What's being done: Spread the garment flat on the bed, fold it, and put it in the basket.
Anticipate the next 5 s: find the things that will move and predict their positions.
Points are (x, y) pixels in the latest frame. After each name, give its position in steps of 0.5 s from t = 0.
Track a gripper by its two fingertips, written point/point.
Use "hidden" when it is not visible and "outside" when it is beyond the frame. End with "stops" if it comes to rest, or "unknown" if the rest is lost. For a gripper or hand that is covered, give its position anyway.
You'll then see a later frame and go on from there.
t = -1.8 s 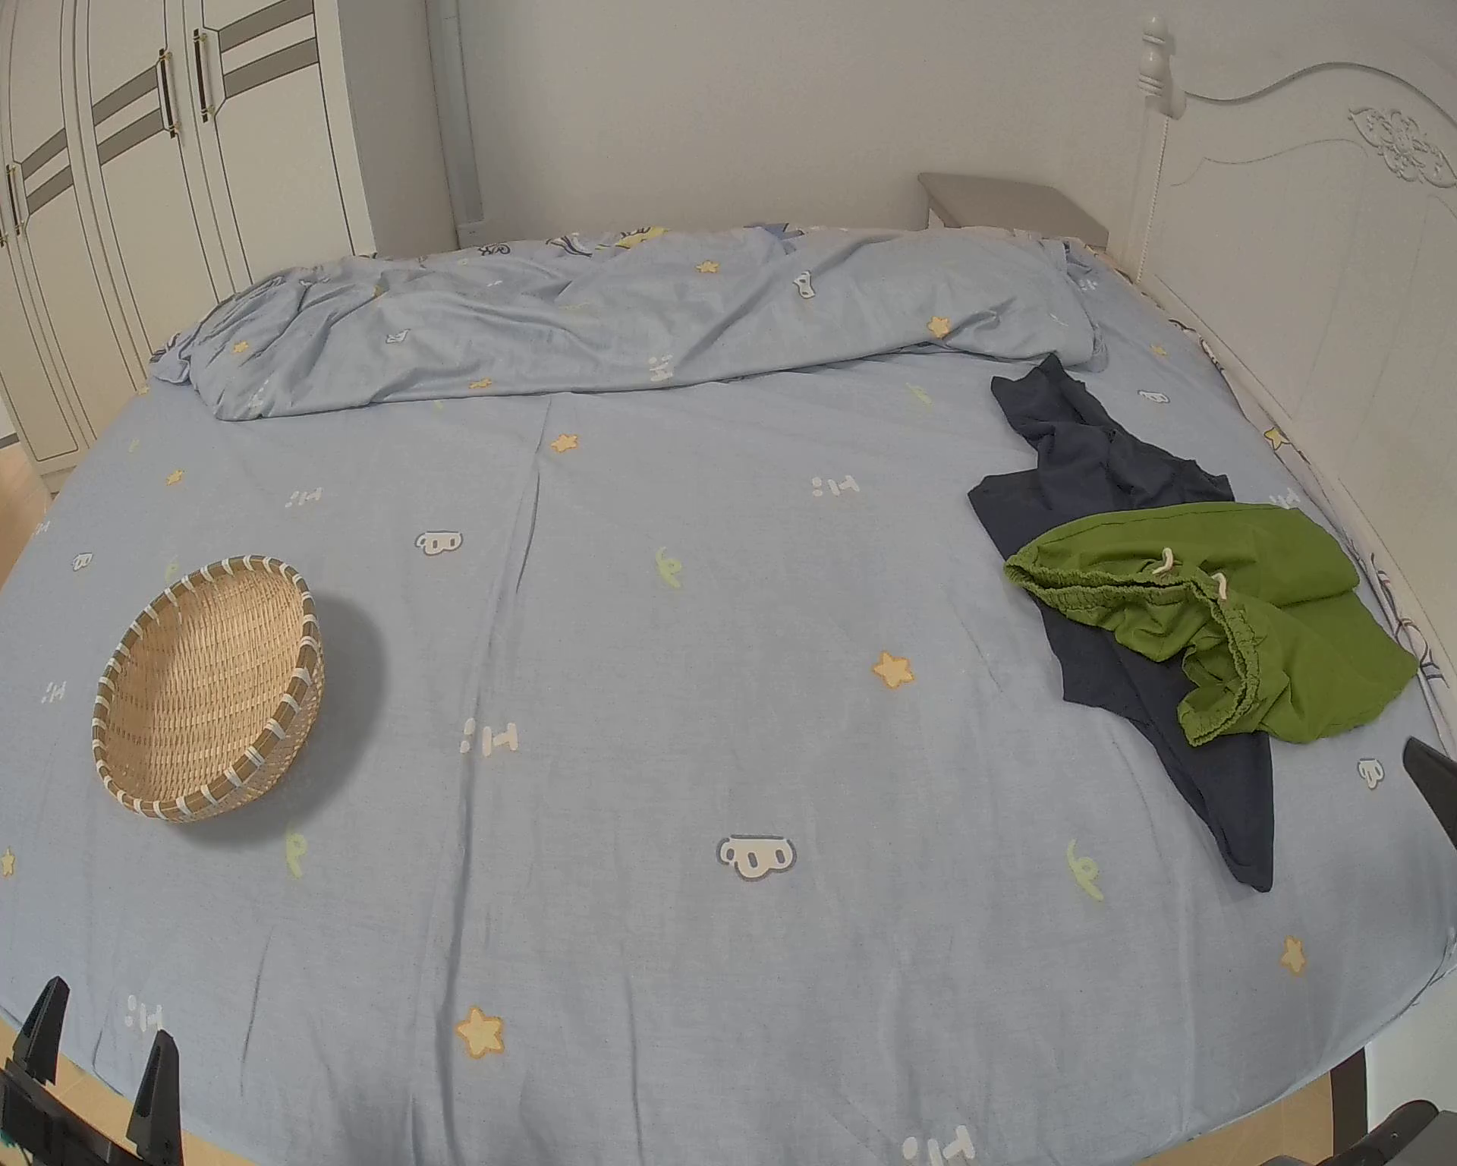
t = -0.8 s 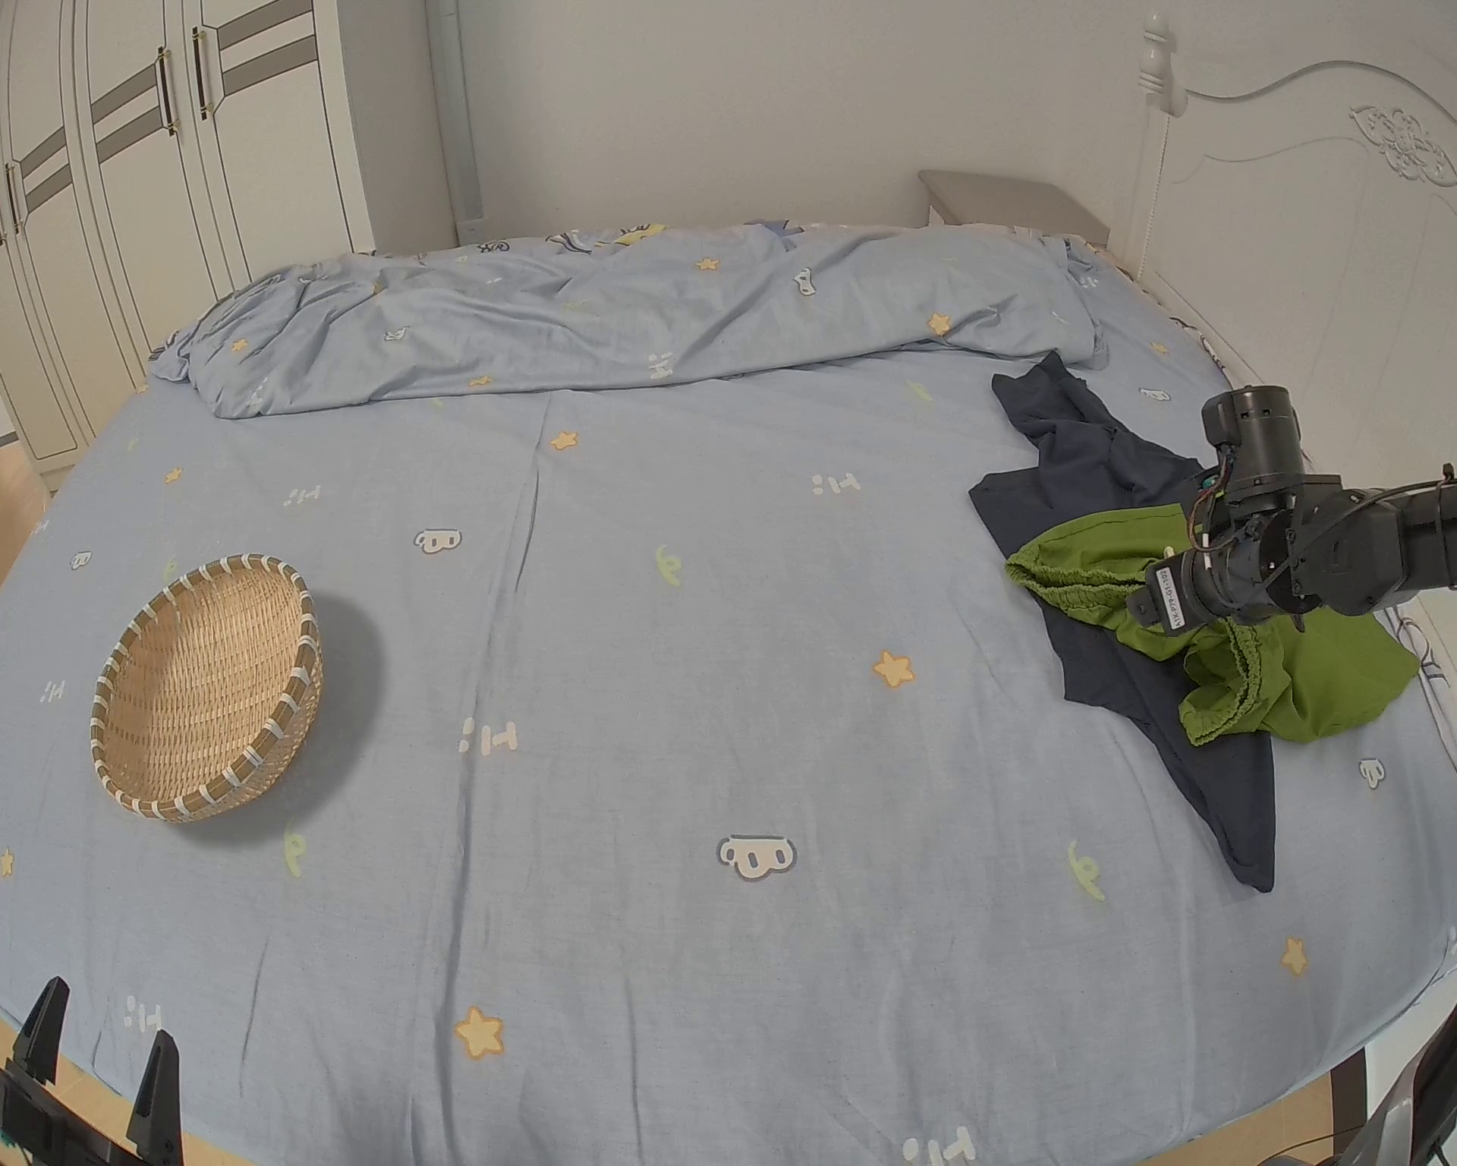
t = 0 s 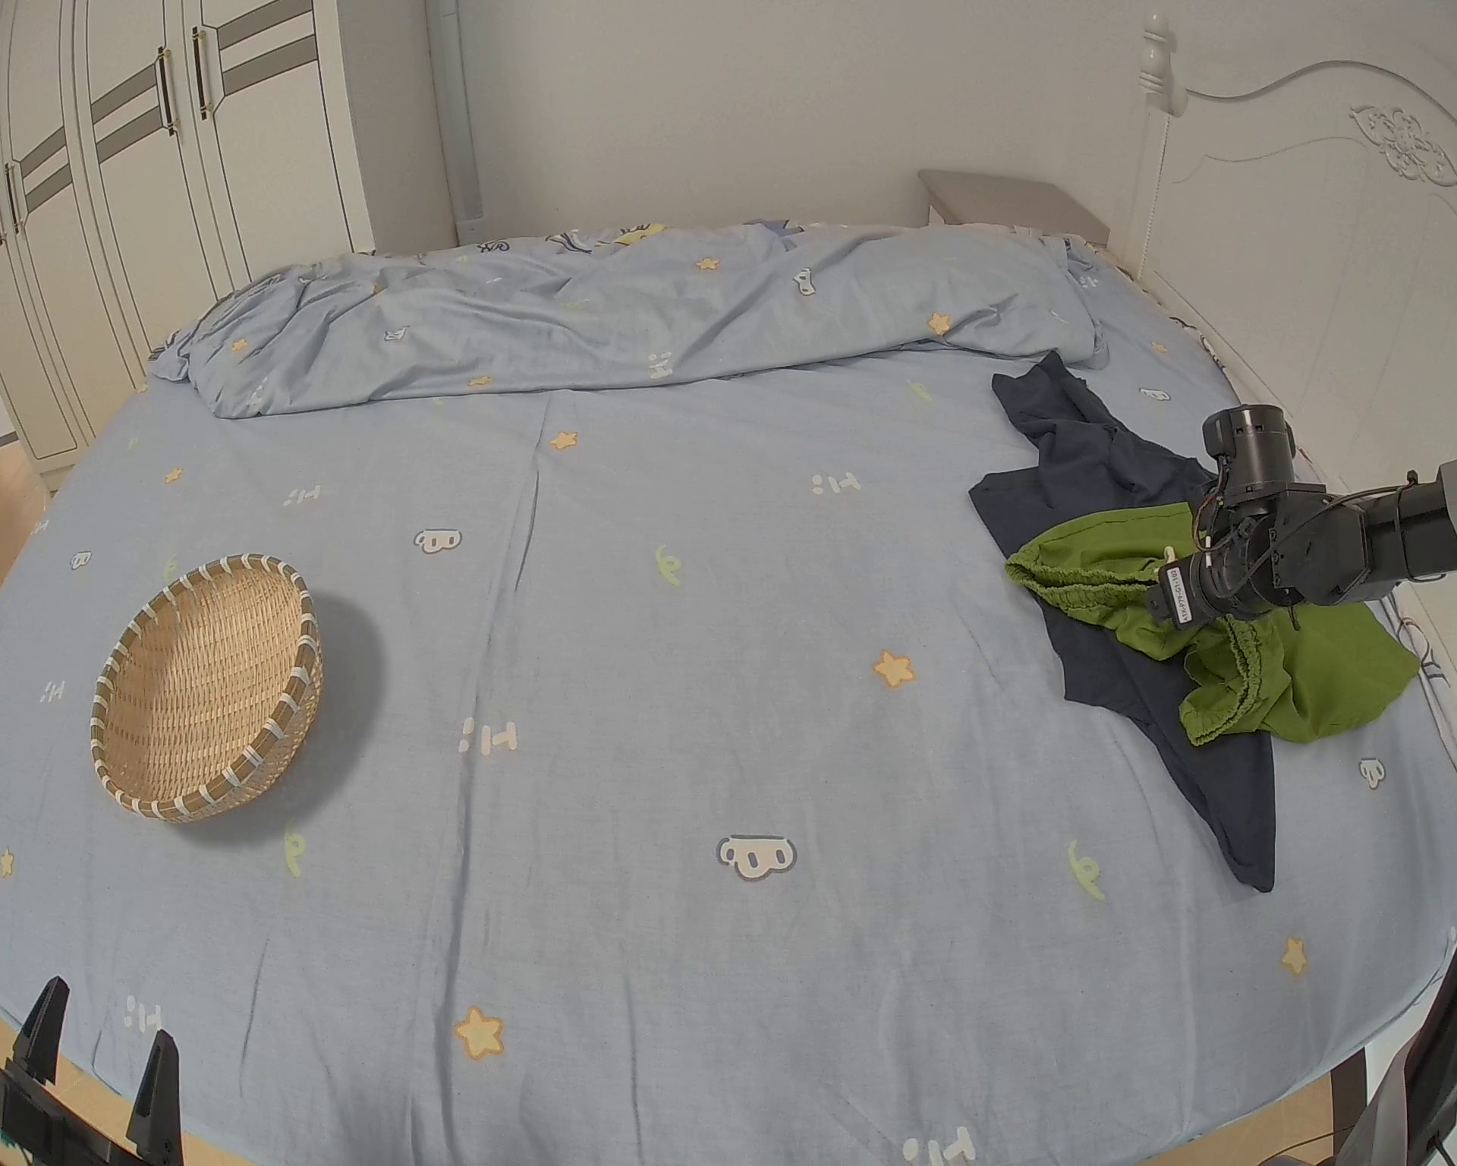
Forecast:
green drawstring shorts: (1225, 610) (1223, 610) (1201, 636) (1136, 656) (949, 717) (902, 777) (877, 806) stops
robot's left gripper: (65, 977)/(168, 1032) (65, 977)/(168, 1032) (65, 977)/(168, 1032) (65, 977)/(168, 1032) (65, 977)/(168, 1032) (65, 977)/(168, 1032) (65, 977)/(168, 1032) (64, 976)/(169, 1033) outside/(3, 873) (208, 740)/(281, 731) (510, 1034)/(599, 1079)
robot's right gripper: (1153, 600)/(1241, 565) (1187, 584)/(1195, 581) (1149, 596)/(1157, 593) (955, 582)/(966, 580) (699, 592)/(714, 592) (642, 694)/(664, 693) (607, 730)/(756, 719) (801, 567)/(943, 594) (893, 558)/(1029, 592) (966, 571)/(1089, 609) (1107, 592)/(1199, 643)

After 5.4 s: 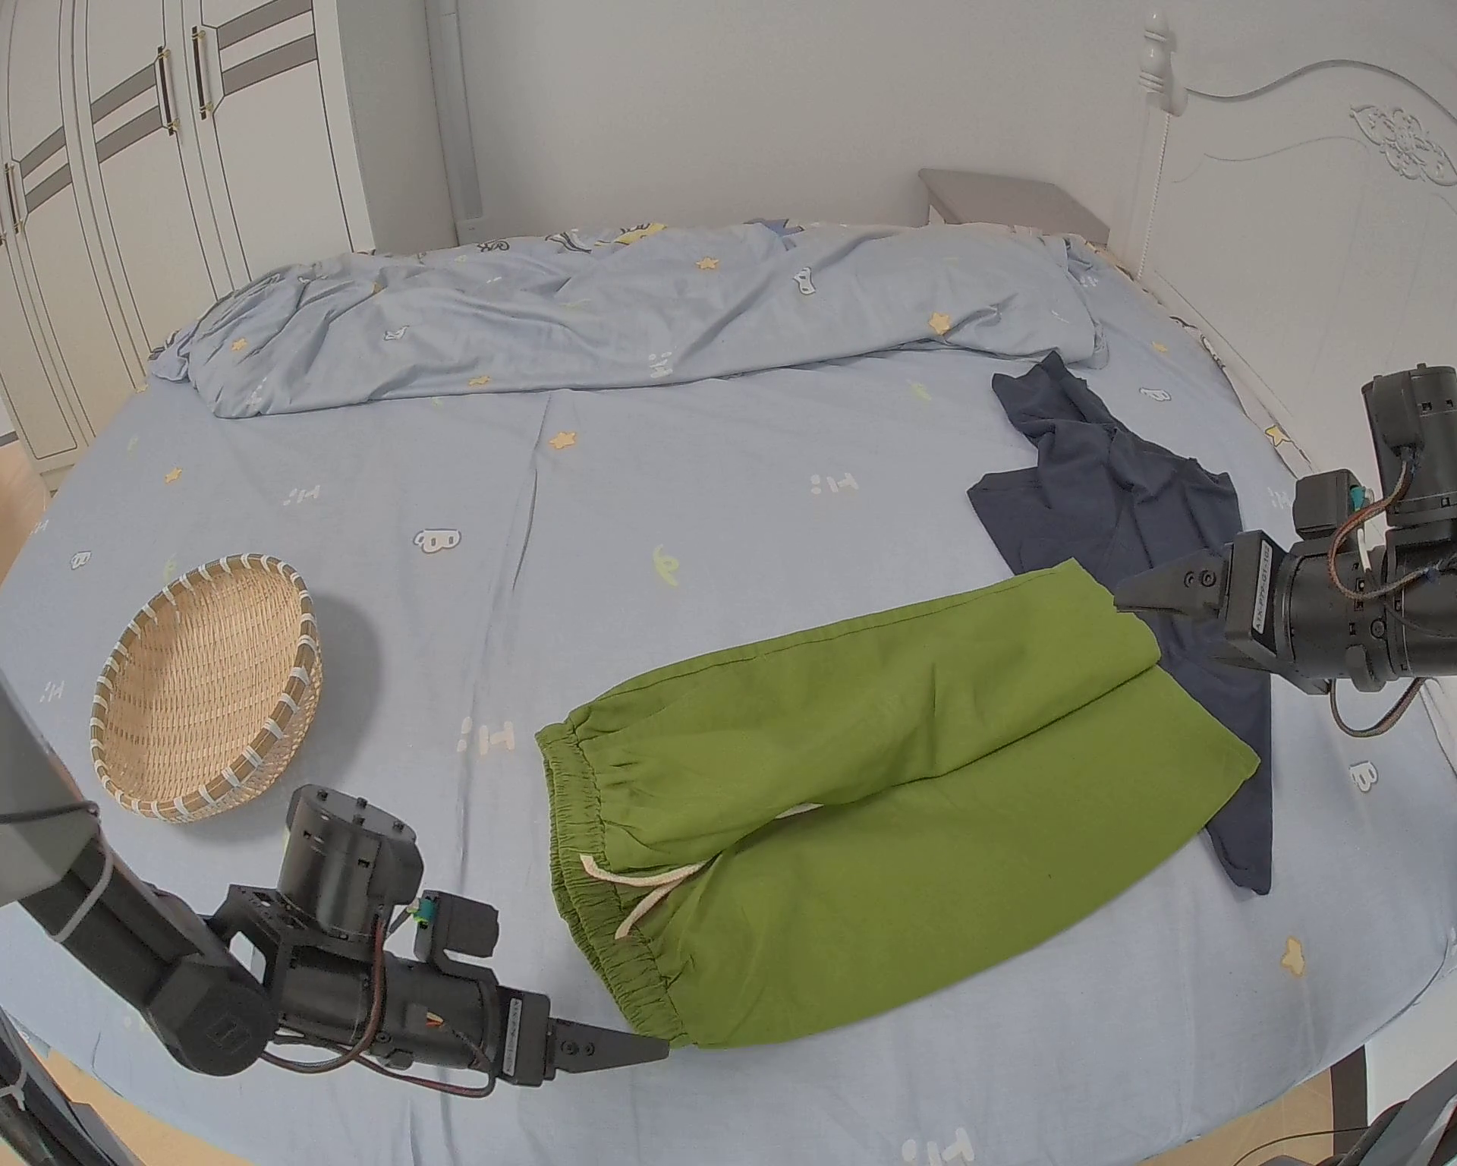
green drawstring shorts: (877, 806) (877, 806) (867, 795) (846, 783) (833, 771) (830, 767) (821, 777) (816, 785) stops
robot's left gripper: (568, 1023)/(661, 1048) (616, 959)/(709, 960) (612, 912)/(620, 911) (504, 798)/(512, 796) (518, 735)/(525, 732) (525, 740)/(541, 734) (481, 750)/(553, 725) (468, 800)/(541, 797) (500, 845)/(565, 879) (491, 846)/(555, 883) (489, 878)/(550, 925)
robot's right gripper: (1120, 598)/(1210, 649) (1115, 615)/(1206, 663) (1109, 626)/(1201, 672) (1091, 650)/(1185, 691) (1079, 667)/(1175, 706) (1077, 672)/(1173, 710) stops

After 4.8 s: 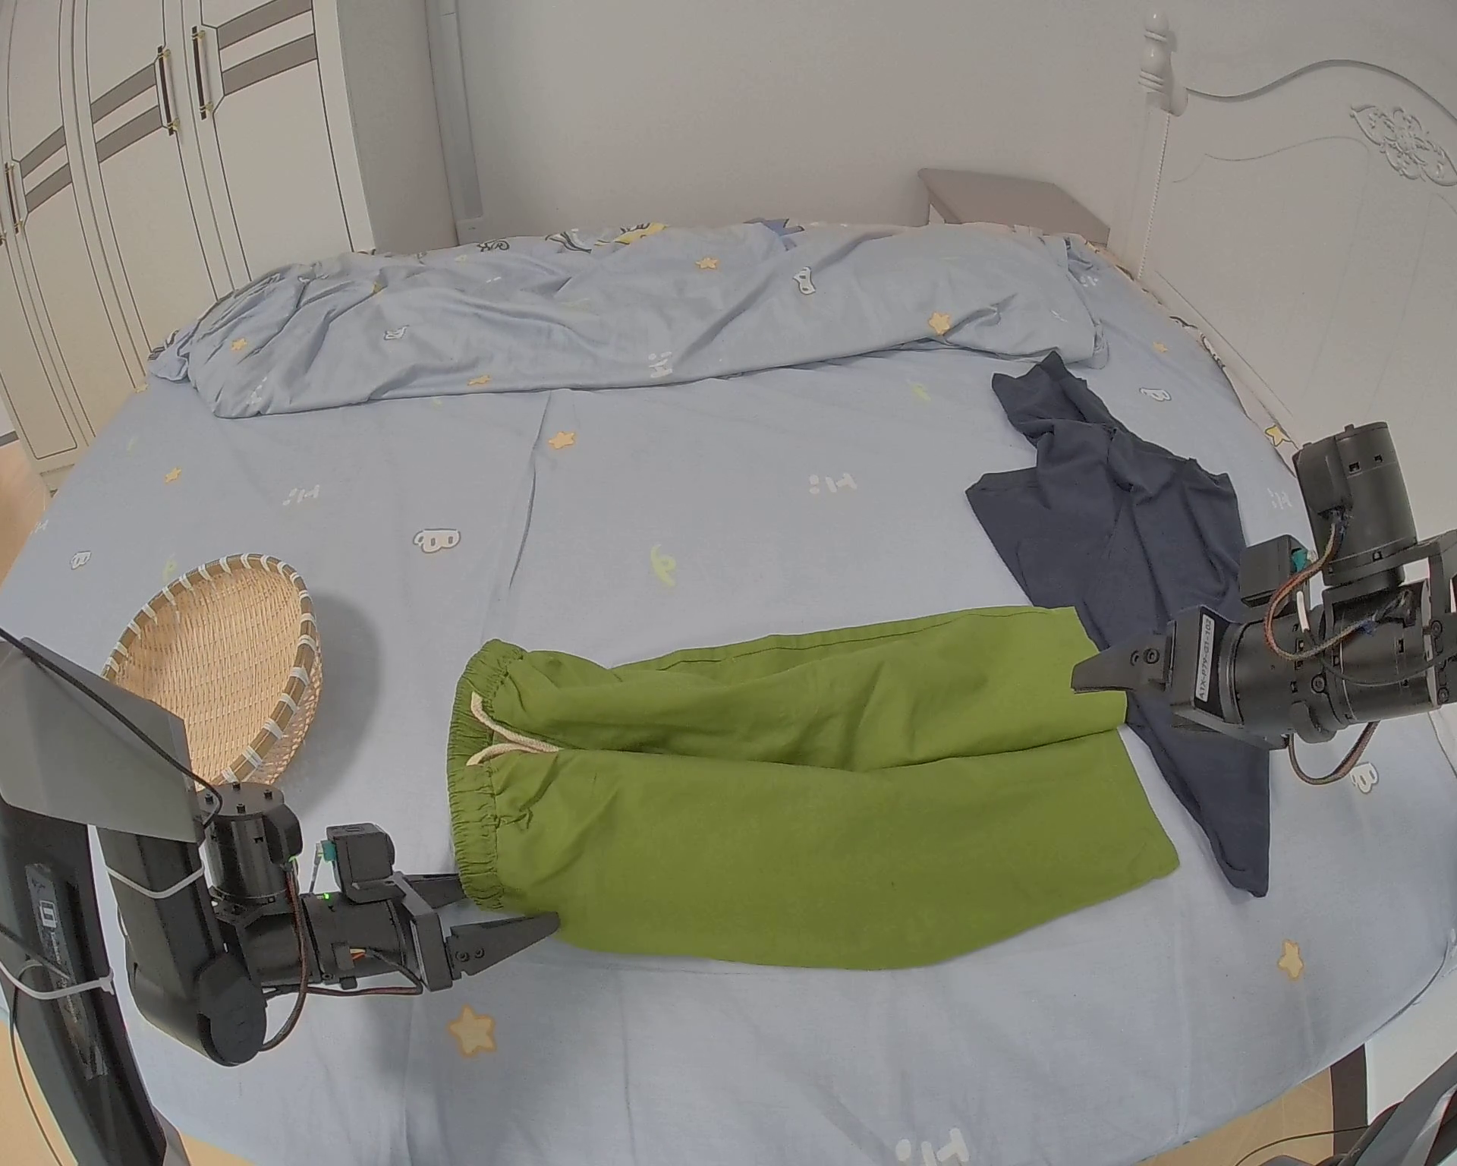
robot's left gripper: (492, 876)/(553, 918) (486, 874)/(547, 925) (489, 882)/(551, 947) (448, 851)/(511, 915) (479, 891)/(541, 968) (494, 864)/(555, 941) (498, 844)/(560, 922) (505, 850)/(567, 930) (529, 895)/(535, 902) (515, 915)/(522, 921) (507, 987)/(513, 988)

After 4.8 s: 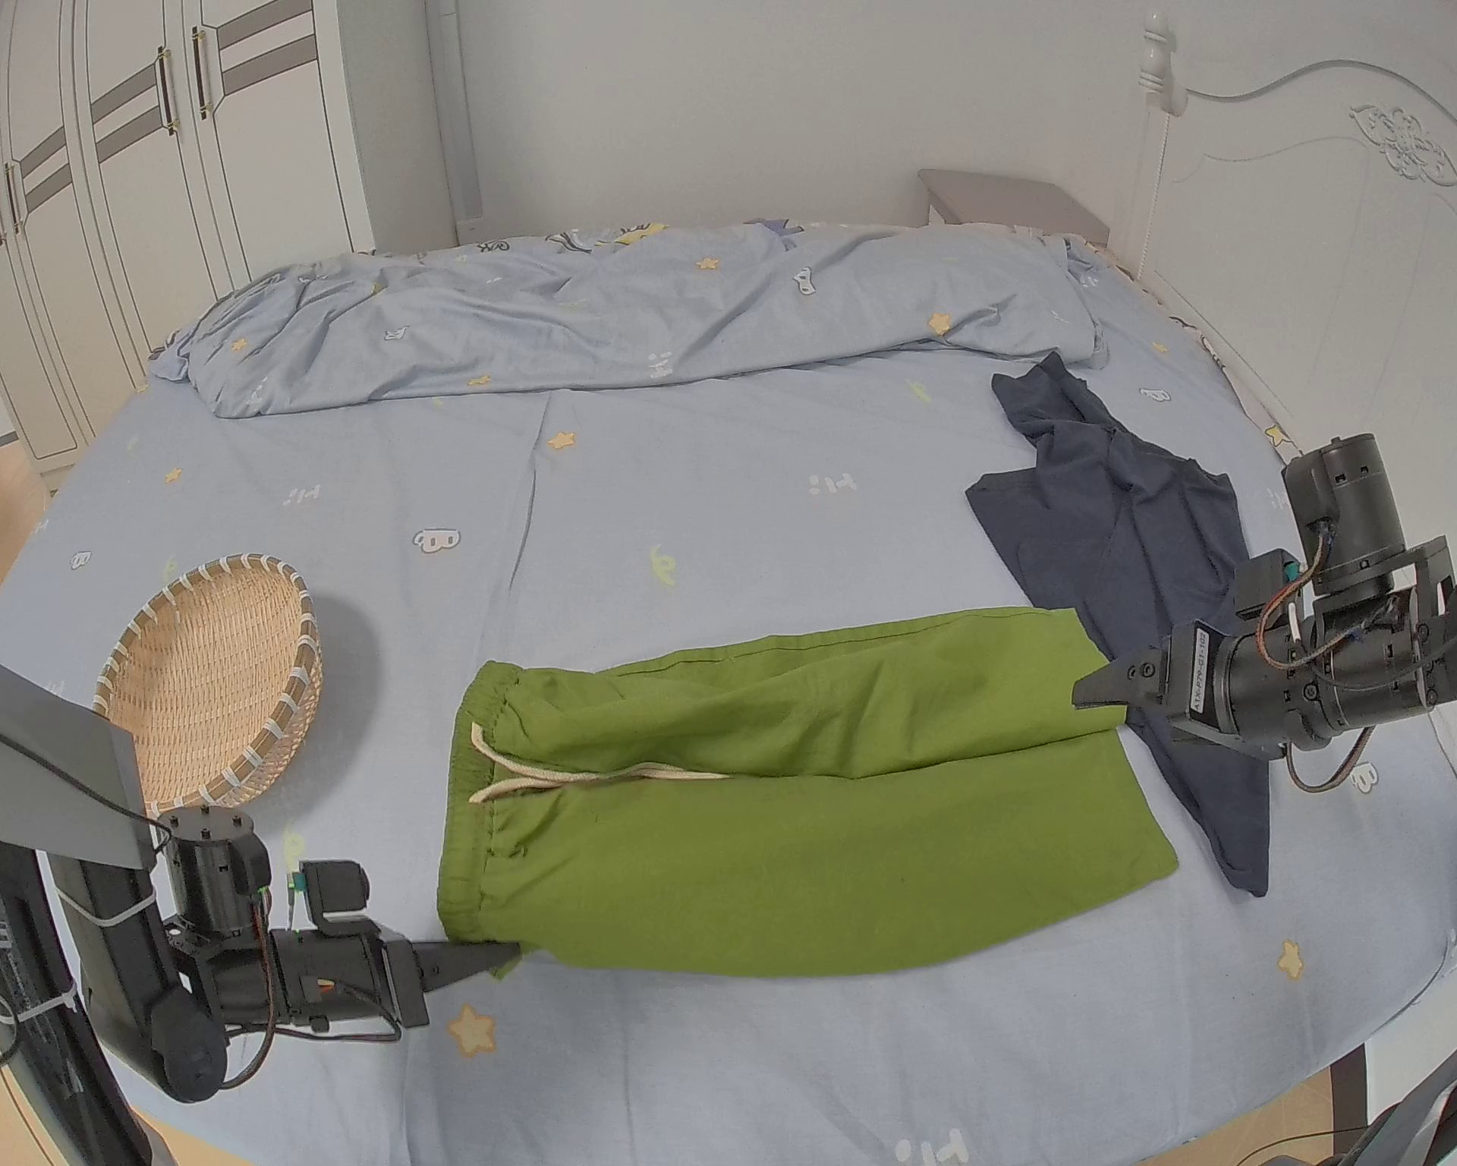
green drawstring shorts: (801, 806) (784, 835) (768, 858) (754, 868) (749, 868) (749, 868) (748, 868) (747, 868) (746, 877) (745, 886) (744, 899)
robot's left gripper: (506, 939)/(512, 942) (492, 1046)/(498, 1046) (470, 1112)/(477, 1114) (438, 1106)/(444, 1109) (423, 1087)/(429, 1088) (421, 1086)/(428, 1087) (421, 1086)/(428, 1087) (417, 1080)/(423, 1081) (395, 1058)/(402, 1059) (357, 1037)/(363, 1038) (346, 1048)/(352, 1051)
robot's right gripper: (1078, 696)/(1174, 731) (1084, 716)/(1180, 751) (1083, 762)/(1169, 795) (1124, 863)/(1179, 873) (1109, 923)/(1159, 930) (1092, 919)/(1136, 931) (1084, 914)/(1122, 930) (1100, 931)/(1104, 932) (1113, 959)/(1116, 960) (1121, 998)/(1125, 997) (1120, 1030)/(1124, 1029)

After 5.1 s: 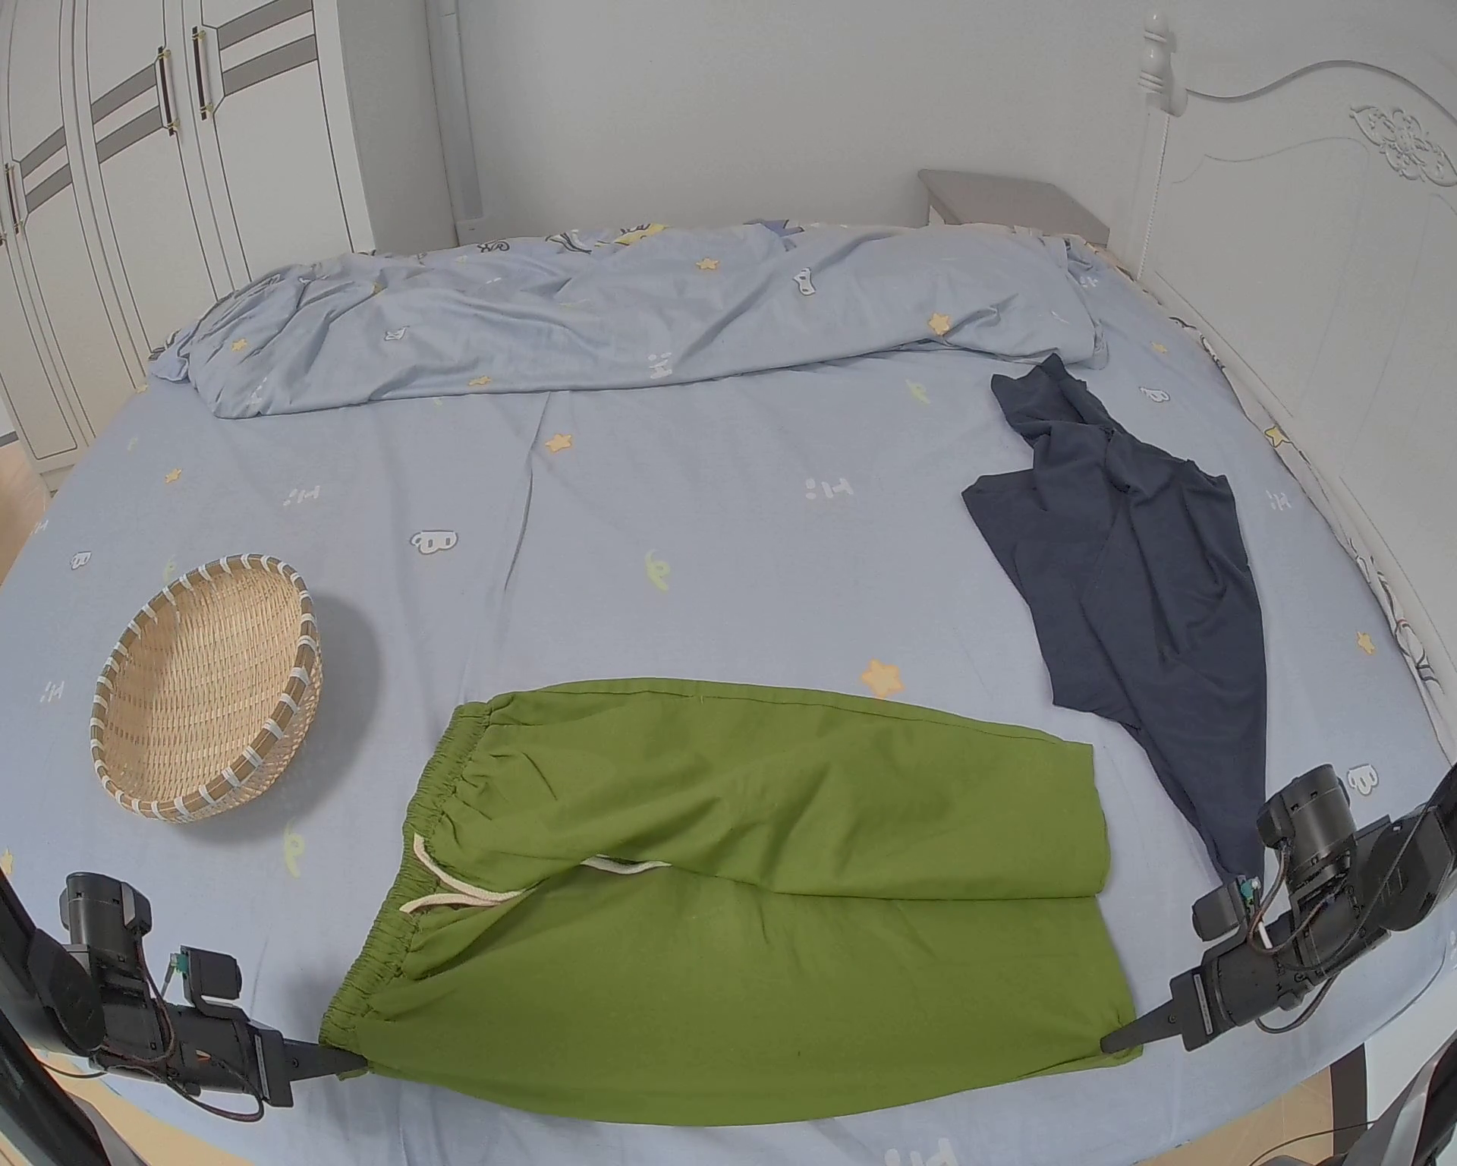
robot's left gripper: (347, 1051)/(353, 1053) (364, 1067)/(370, 1070) (345, 1060)/(398, 1083) (313, 1017)/(374, 1047) (261, 813)/(309, 800) (316, 584)/(394, 532) (430, 682)/(512, 646) (449, 718)/(531, 685) (488, 709)/(494, 707) (468, 676)/(474, 673) (466, 668)/(472, 666)
robot's right gripper: (1116, 1041)/(1121, 1039) (1115, 1071)/(1119, 1068) (1095, 1088)/(1133, 1064) (1095, 1054)/(1154, 1019) (1126, 869)/(1186, 852) (1095, 717)/(1161, 721) (1077, 701)/(1144, 711) (1075, 705)/(1142, 715) (1075, 706)/(1142, 716) (1080, 714)/(1146, 732) (1061, 757)/(1124, 775)

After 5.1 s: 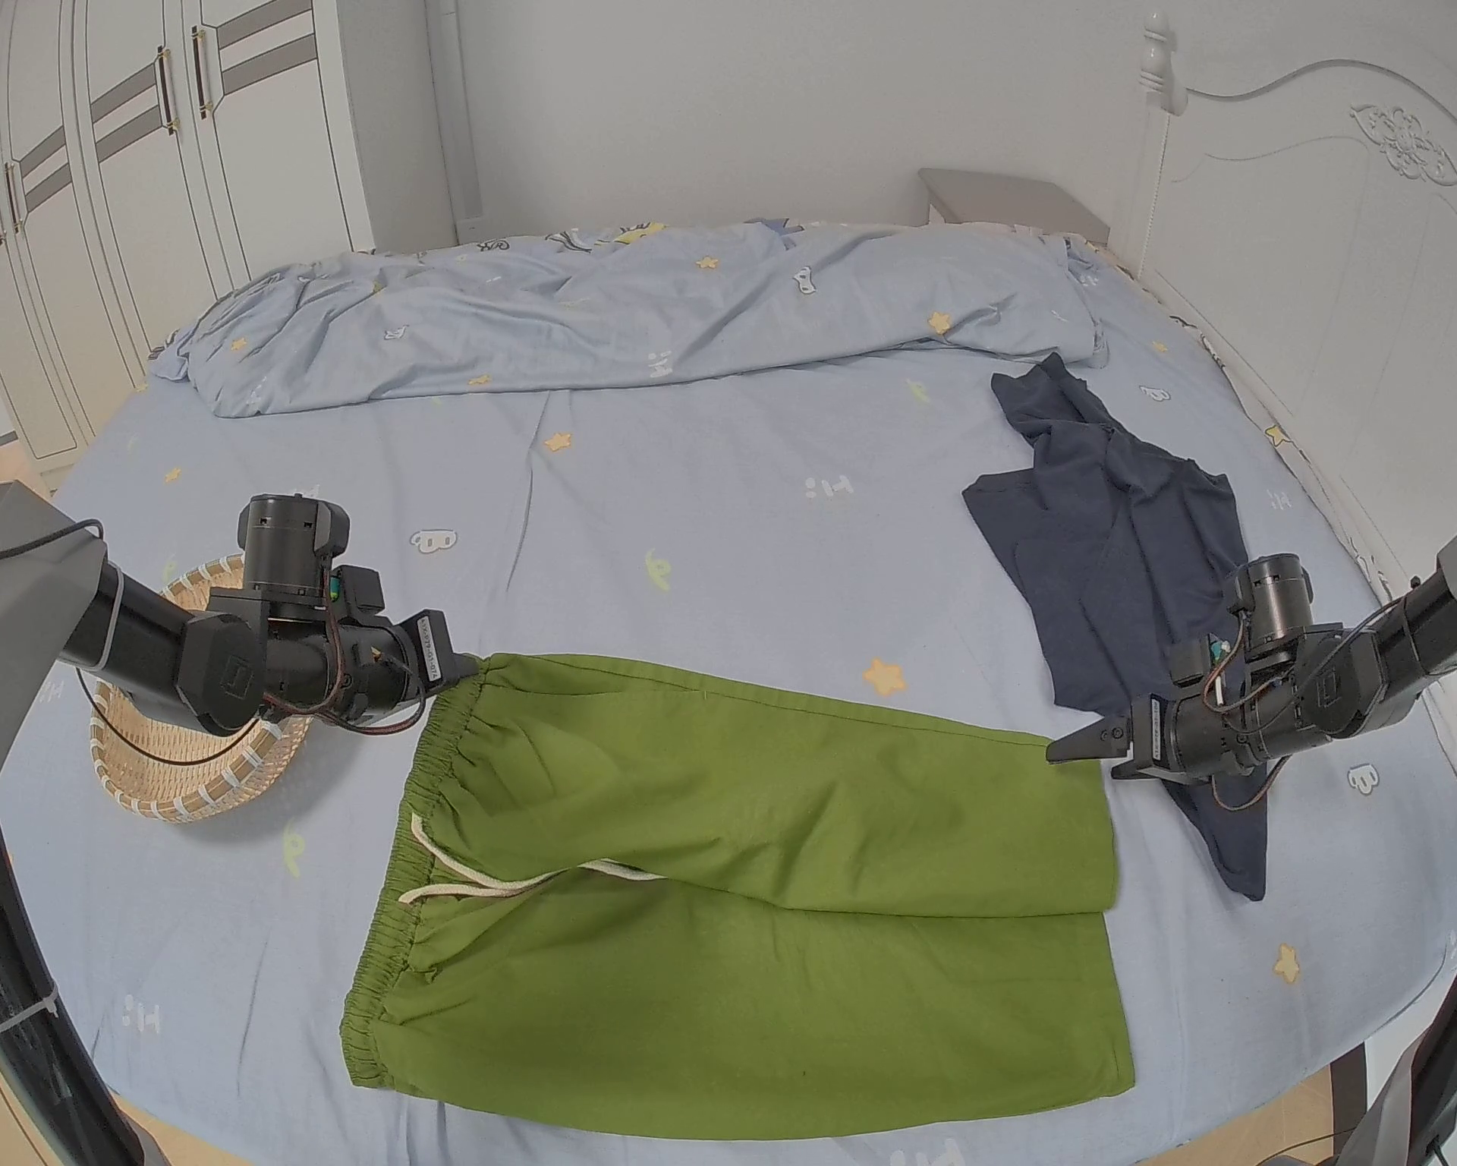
green drawstring shorts: (738, 904) (738, 904) (738, 902) (732, 896) (730, 872) (732, 834) (729, 816) (724, 822) (727, 838) stops
robot's left gripper: (467, 668)/(473, 665) (466, 665)/(472, 663) (464, 662)/(470, 660) (446, 655)/(452, 652) (416, 628)/(421, 625) (383, 597)/(388, 593) (373, 592)/(378, 590) (369, 599)/(375, 596) (376, 607)/(387, 602) (358, 621)/(436, 589) (347, 610)/(428, 566)
robot's right gripper: (1051, 755)/(1115, 772) (1033, 747)/(1096, 768) (1065, 746)/(1072, 749) (1067, 740)/(1072, 742) (1036, 605)/(1042, 607) (1003, 520)/(1009, 520) (977, 475)/(983, 475) (948, 500)/(954, 500) (946, 551)/(953, 550) (901, 562)/(993, 554) (945, 529)/(1043, 549)

